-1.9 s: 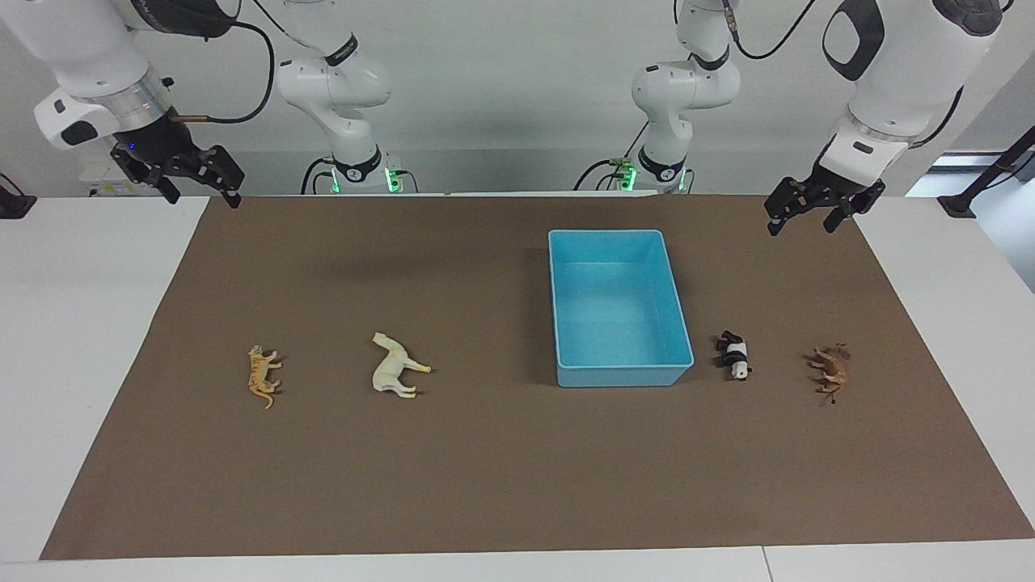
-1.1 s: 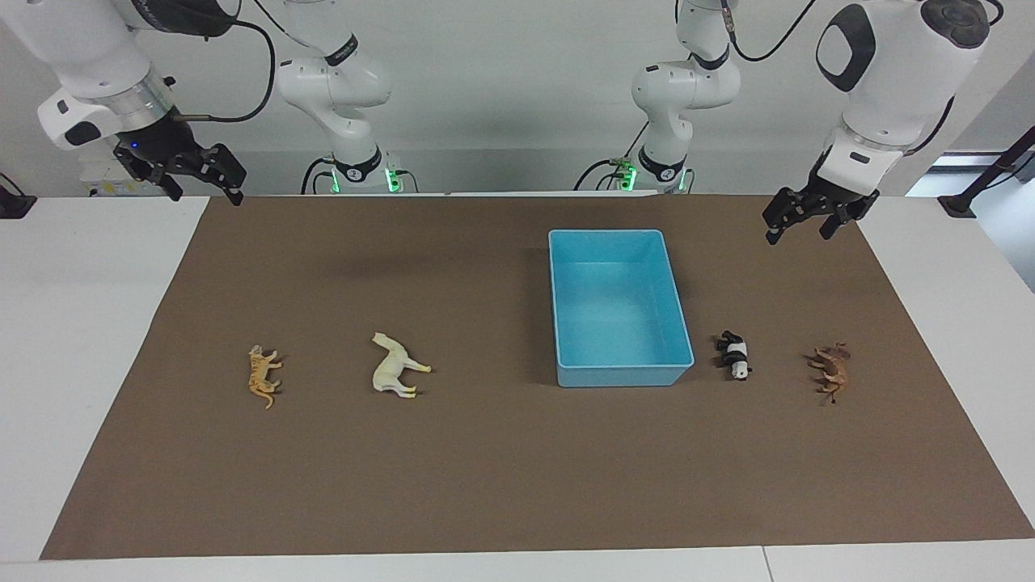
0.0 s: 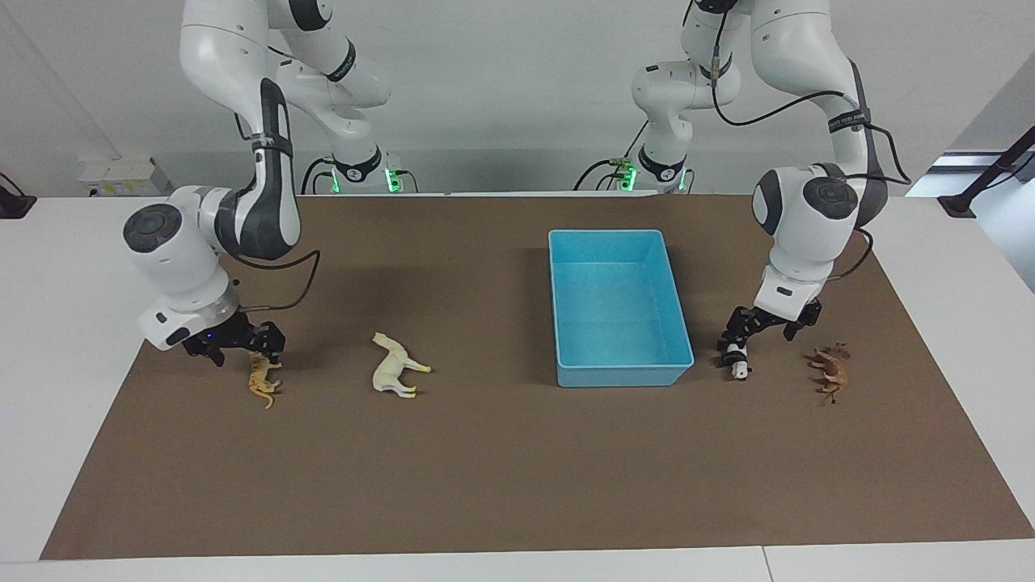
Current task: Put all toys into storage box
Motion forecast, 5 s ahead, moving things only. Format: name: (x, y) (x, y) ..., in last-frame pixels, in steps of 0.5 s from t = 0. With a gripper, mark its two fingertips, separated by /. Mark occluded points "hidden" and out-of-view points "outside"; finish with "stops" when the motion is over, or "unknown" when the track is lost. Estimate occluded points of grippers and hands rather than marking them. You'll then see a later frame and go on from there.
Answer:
orange toy tiger: (262, 373) (262, 373) (263, 374) (265, 375) (272, 364) (354, 319) (469, 275) (575, 277) (595, 314) (592, 324) (593, 304)
black and white toy panda: (734, 356) (734, 356) (741, 357) (740, 357) (739, 357) (740, 356) (749, 358) (777, 340) (753, 310) (667, 307) (618, 342)
robot's left gripper: (742, 346)/(786, 338) (724, 364)/(767, 357) (735, 366)/(756, 363) (740, 365)/(753, 363) (723, 363)/(760, 356) (721, 362)/(759, 355) (729, 365)/(748, 361) (768, 349)/(789, 344) (747, 306)/(769, 300) (636, 299)/(668, 286) (720, 302)/(769, 292)
robot's right gripper: (223, 363)/(273, 361) (235, 372)/(283, 370) (241, 377)/(287, 371) (258, 377)/(275, 375) (240, 363)/(259, 361) (289, 308)/(310, 307) (470, 265)/(489, 266) (572, 271)/(590, 272) (565, 276)/(607, 282) (413, 311)/(464, 326) (367, 348)/(410, 365)

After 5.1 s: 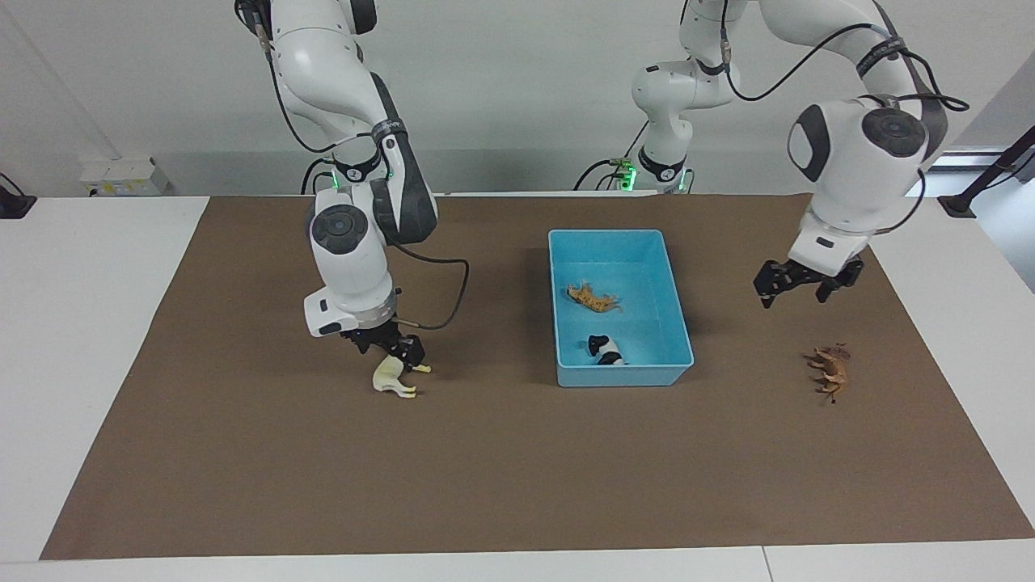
cream toy horse: (395, 367) (395, 367) (395, 367) (429, 341) (507, 315) (594, 321) (633, 321) stops
brown toy lion: (831, 372) (831, 372) (831, 372) (834, 371) (845, 363) (862, 348) (764, 325) (638, 319) (585, 310) stops
robot's left gripper: (770, 304)/(821, 299) (820, 346)/(871, 352) (828, 362)/(877, 367) (817, 365)/(865, 369) (828, 368)/(851, 368) (862, 351)/(881, 349) (772, 326)/(791, 322) (643, 301)/(668, 294) (716, 295)/(764, 284) (814, 250)/(865, 241) (806, 244)/(855, 236)
robot's right gripper: (367, 352)/(408, 369) (367, 359)/(408, 372) (375, 369)/(404, 379) (395, 355)/(415, 360) (546, 287)/(568, 289) (607, 289)/(637, 290) (559, 279)/(608, 291) (348, 321)/(407, 327) (251, 330)/(306, 343) (204, 330)/(264, 334) (161, 260)/(223, 259)

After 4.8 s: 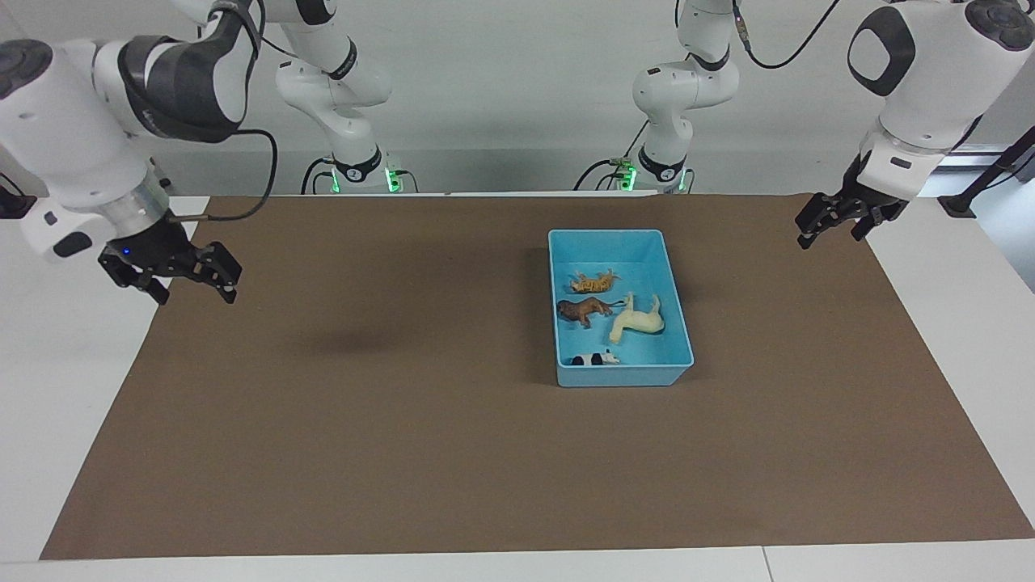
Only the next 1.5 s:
robot's left gripper: (806, 244)/(856, 236) (805, 243)/(854, 235) (806, 240)/(856, 232) (788, 233)/(840, 227)
robot's right gripper: (167, 298)/(229, 297) (164, 211)/(224, 210) (165, 222)/(225, 222) (165, 209)/(225, 209)

